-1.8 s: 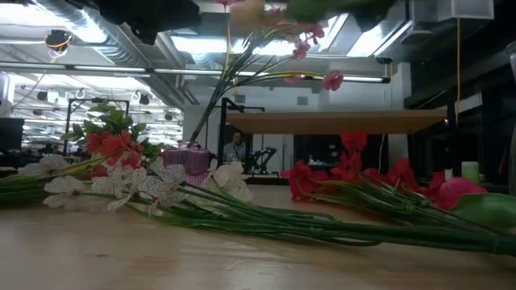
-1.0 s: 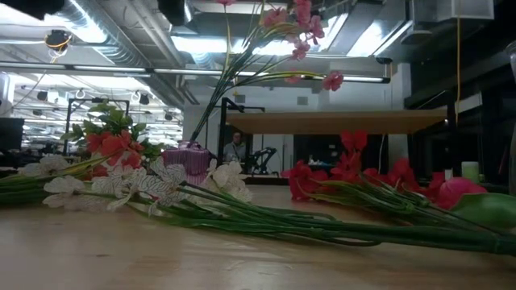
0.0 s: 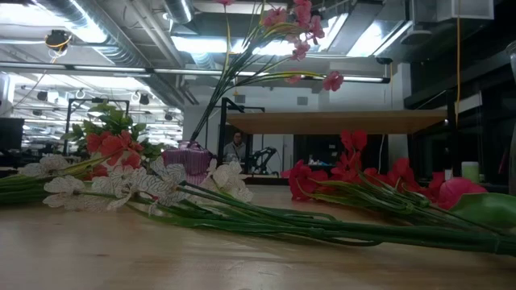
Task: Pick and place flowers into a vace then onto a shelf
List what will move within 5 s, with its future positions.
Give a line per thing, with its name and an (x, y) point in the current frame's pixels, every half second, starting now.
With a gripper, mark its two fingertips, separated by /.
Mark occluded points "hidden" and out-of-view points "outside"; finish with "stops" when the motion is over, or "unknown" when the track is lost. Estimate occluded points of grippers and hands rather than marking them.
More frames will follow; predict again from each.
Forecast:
pale yellow tulip: hidden hidden hidden (472, 28) hidden hidden (205, 16) (179, 28) (162, 39) (169, 39) (174, 41)
robot's left gripper: outside outside outside outside outside outside outside outside (164, 24)/(164, 24) (170, 21)/(170, 21) (173, 18)/(173, 18)

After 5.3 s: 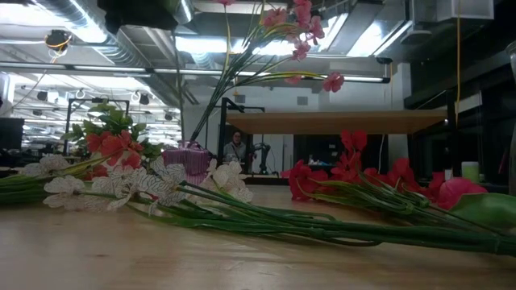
pale yellow tulip: (176, 44) (182, 50) (188, 57) (199, 65) (221, 70) (227, 71) stops
robot's left gripper: (177, 27)/(177, 27) (186, 52)/(187, 52) (190, 72)/(193, 71) (188, 74)/(195, 70) (179, 69)/(185, 67) (172, 35)/(171, 27) (199, 32)/(197, 27) (214, 29)/(211, 23) (232, 24)/(229, 17) (231, 20)/(228, 12) (231, 20)/(228, 12)
robot's right gripper: outside outside outside outside outside outside outside outside (338, 1)/(338, 1) (379, 7)/(379, 7) outside

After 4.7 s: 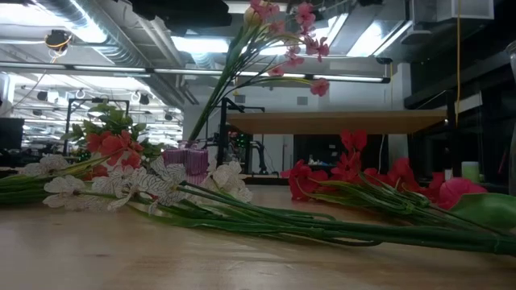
deep pink tulip: (489, 208) (489, 208) (489, 208) (489, 208) (489, 208) (489, 208) (490, 209) (489, 211) (476, 218) (434, 176) (327, 103)
robot's right gripper: outside (395, 10)/(394, 11) (434, 32)/(418, 39) (450, 26)/(430, 34) (507, 101)/(437, 111) outside/(454, 140) outside/(447, 173) outside/(453, 217) (509, 256)/(485, 249) (431, 166)/(429, 166) (361, 78)/(360, 77)

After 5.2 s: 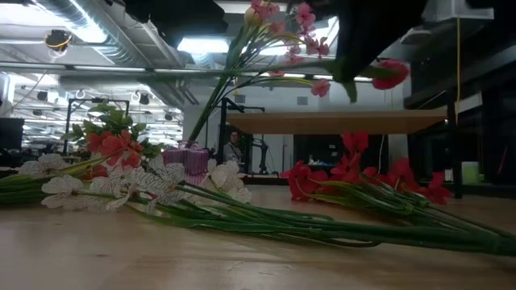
deep pink tulip: (270, 76) (257, 82) (235, 77) (210, 68) (186, 60) (192, 78) (200, 84) (197, 71) (180, 35) (164, 23) (160, 30)
robot's left gripper: (227, 28)/(223, 18) (238, 10)/outside (239, 30)/outside (242, 67)/(247, 39) (246, 76)/(251, 50) (243, 82)/(244, 75) (242, 81)/(242, 81) (238, 69)/(238, 68) (228, 22)/(228, 21) outside outside
robot's right gripper: (347, 87)/(347, 87) (317, 91)/(317, 91) (292, 87)/(292, 86) (259, 77)/(258, 77) (249, 75)/(249, 74) (249, 77)/(248, 75) (253, 72)/(244, 64) (271, 12)/(261, 8) (308, 9)/(307, 9) (334, 27)/(334, 27) (350, 53)/(350, 53)

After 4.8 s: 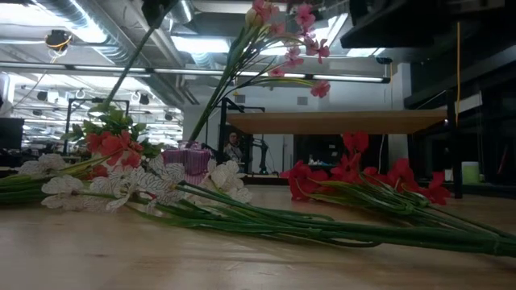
deep pink tulip: (155, 26) (169, 35) (182, 45) (193, 52) (196, 54) (207, 65) (215, 75) (222, 81) (229, 85) (234, 89) (234, 89)
robot's left gripper: outside outside (219, 12)/(219, 12) (213, 33)/(213, 33) (213, 34)/(213, 34) (225, 54)/(225, 54) (229, 75)/(229, 74) (229, 79)/(229, 77) (220, 79)/(221, 73) (201, 45)/(199, 36) (192, 23)/(183, 12)
robot's right gripper: (346, 47)/(345, 47) (340, 60)/(340, 60) (338, 57)/(337, 57) (330, 59)/(329, 59) (327, 62)/(326, 62) (327, 62)/(326, 62) (326, 61)/(326, 62) (326, 61)/(326, 62) (326, 61)/(326, 62) (326, 61)/(326, 62) (325, 57)/(324, 57)

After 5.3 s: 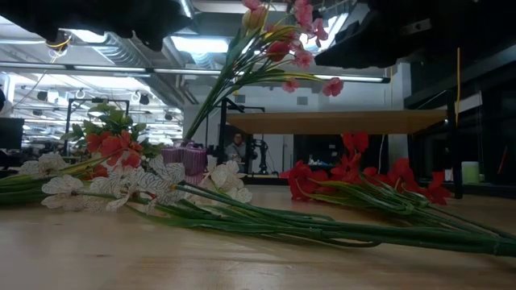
robot's left gripper: (190, 19)/(180, 8) (197, 37)/(192, 25) (177, 55)/(178, 47) (152, 50)/(154, 39) (92, 95)/(95, 87) (46, 138)/(48, 137) outside outside outside (1, 140)/(1, 141) outside
robot's right gripper: (318, 64)/(317, 64) (315, 68)/(315, 68) (316, 73)/(316, 73) (319, 79)/(319, 79) stops

